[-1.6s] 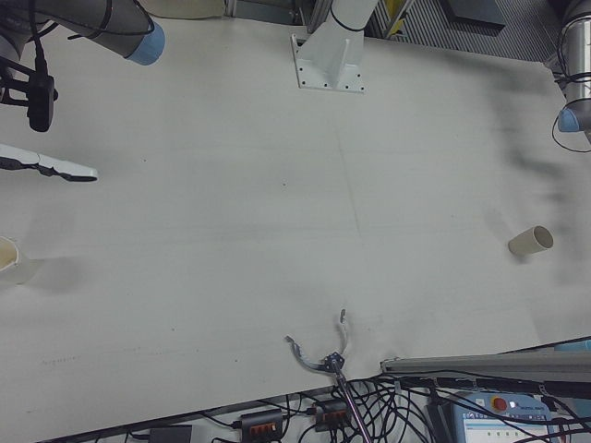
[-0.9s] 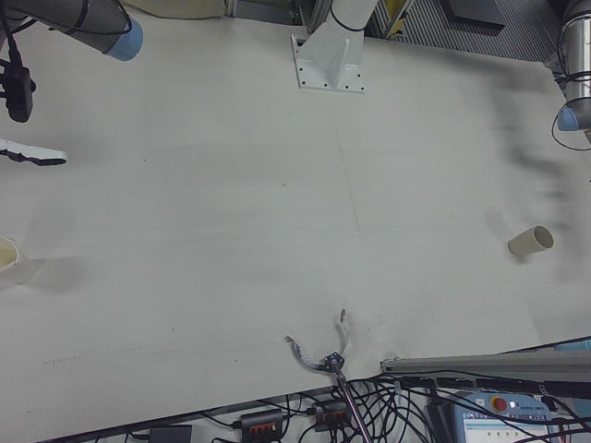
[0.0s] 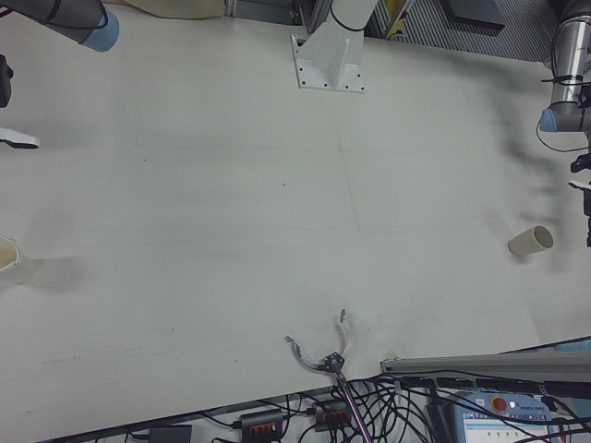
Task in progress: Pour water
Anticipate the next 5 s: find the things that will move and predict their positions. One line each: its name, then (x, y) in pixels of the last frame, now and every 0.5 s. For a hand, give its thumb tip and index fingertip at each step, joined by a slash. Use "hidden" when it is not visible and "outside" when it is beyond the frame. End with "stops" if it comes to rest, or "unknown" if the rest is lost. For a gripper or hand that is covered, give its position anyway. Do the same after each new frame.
left robot hand: (38, 144)/(0, 235) (38, 143)/(0, 235) (37, 143)/(0, 235) (37, 142)/(0, 235) (33, 142)/(0, 235) (29, 142)/(0, 235) (23, 139)/(0, 233) (15, 138)/(0, 231) outside outside outside
right robot hand: (570, 183)/(589, 246) (561, 188)/(586, 252) (552, 194)/(581, 258) (543, 199)/(576, 264) (527, 204)/(557, 268) (511, 208)/(538, 272) (505, 214)/(533, 276) (506, 225)/(534, 278) (508, 228)/(533, 269) (510, 231)/(533, 261) (513, 233)/(533, 253)

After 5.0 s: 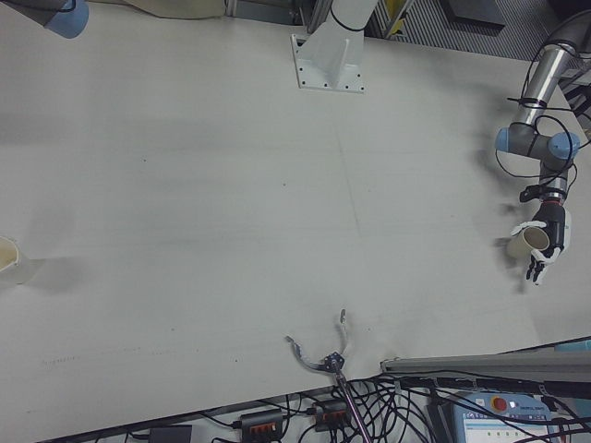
beige cup: (527, 242) (536, 237) (543, 232) (546, 226) (547, 223) stops
metal reacher tool: (336, 369) (334, 387) (332, 401) hidden hidden hidden hidden hidden hidden hidden hidden
right robot hand: (513, 234)/(533, 253) (520, 228)/(543, 247) (528, 222)/(552, 241) (531, 216)/(555, 235) (532, 213)/(556, 232) (533, 213)/(557, 231) stops

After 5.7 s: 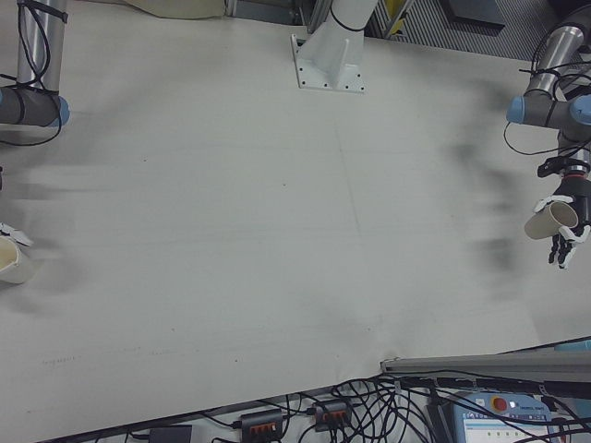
beige cup: (551, 220) (555, 218) (555, 218) (555, 218) (554, 218) (541, 217) (526, 216) (510, 215) (492, 216) (475, 216) (458, 214)
white plastic pitcher: (7, 261) (8, 260) (6, 255) (5, 250) (2, 249) (6, 246) (11, 242) (46, 232) (112, 217) (179, 201) (226, 187)
left robot hand: (30, 245)/(0, 297) (35, 251)/(14, 292) (33, 250)/(13, 287) (31, 249)/(13, 283) (29, 249)/(7, 283) (34, 248)/(15, 279) (40, 246)/(26, 275) (72, 233)/(65, 264) (130, 210)/(133, 246) (188, 186)/(202, 229) (236, 173)/(251, 213)
right robot hand: (536, 210)/(561, 229) (540, 209)/(566, 227) (540, 209)/(566, 227) (539, 209)/(566, 227) (538, 209)/(565, 226) (526, 207)/(551, 225) (512, 205)/(535, 224) (495, 204)/(517, 224) (477, 205)/(497, 224) (459, 205)/(478, 225) (442, 202)/(459, 222)

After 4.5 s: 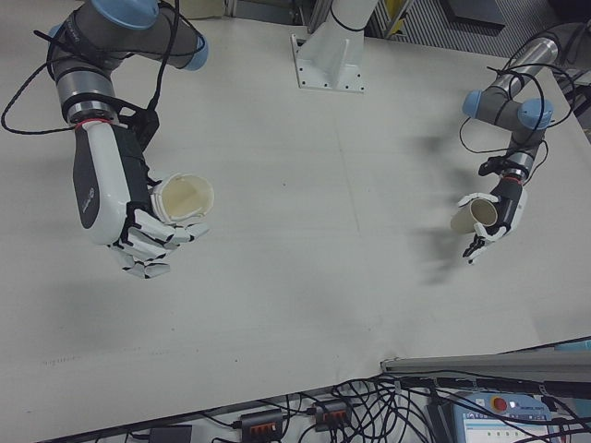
beige cup: (474, 216) (457, 214) (439, 212) (422, 210) (393, 204) hidden hidden hidden hidden hidden (376, 185)
white plastic pitcher: (183, 200) (229, 186) (275, 172) (320, 157) (347, 154) (365, 155) (379, 158) (374, 166) (368, 174) (362, 182) (346, 178)
left robot hand: (192, 185)/(206, 228) (239, 172)/(254, 212) (285, 160)/(301, 197) (332, 148)/(349, 181) (357, 146)/(375, 178) (375, 147)/(392, 177) (387, 150)/(404, 179) (383, 157)/(397, 185) (377, 165)/(389, 192) (372, 172)/(381, 198) (360, 171)/(373, 204)
right robot hand: (458, 205)/(477, 225) (441, 202)/(458, 222) (424, 198)/(439, 219) (408, 195)/(421, 216) (382, 186)/(388, 210) (366, 183)/(368, 208) (356, 185)/(357, 209) (355, 183)/(356, 207) (355, 182)/(356, 206) (355, 180)/(356, 205) (360, 171)/(366, 198)

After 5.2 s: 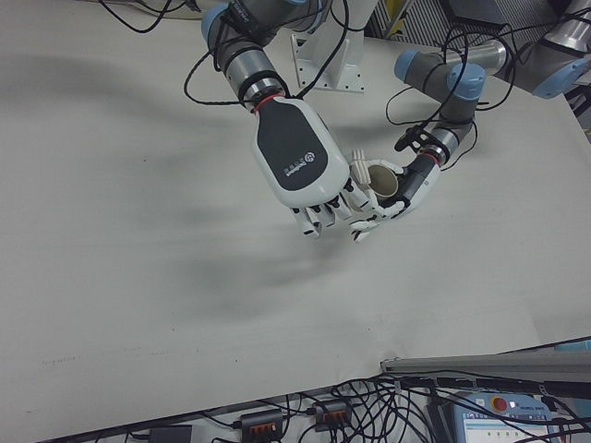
beige cup: (376, 185) (431, 193) (485, 200) (540, 208) (554, 207) (567, 206) (564, 216) (558, 225) (552, 231) (547, 235) (544, 237)
white plastic pitcher: (339, 175) (235, 139) (130, 102) (26, 65) hidden hidden hidden hidden hidden hidden hidden
left robot hand: (355, 170)/(369, 207) (258, 150)/(261, 180) (161, 131)/(152, 152) (65, 111)/(44, 125) outside outside outside outside outside outside outside
right robot hand: (363, 167)/(371, 195) (415, 176)/(431, 201) (466, 184)/(490, 208) (518, 193)/(549, 214) (535, 192)/(566, 212) (551, 192)/(582, 211) (548, 203)/(574, 222) (543, 213)/(564, 231) (537, 221)/(557, 237) (532, 226)/(551, 242) (528, 227)/(546, 244)

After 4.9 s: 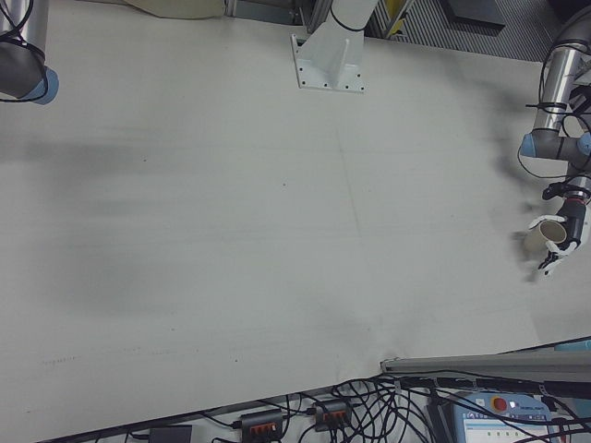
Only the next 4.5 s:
right robot hand: (529, 227)/(548, 243) (526, 227)/(542, 248) (524, 228)/(537, 254) (526, 221)/(544, 262) (530, 214)/(552, 271) outside outside outside outside outside

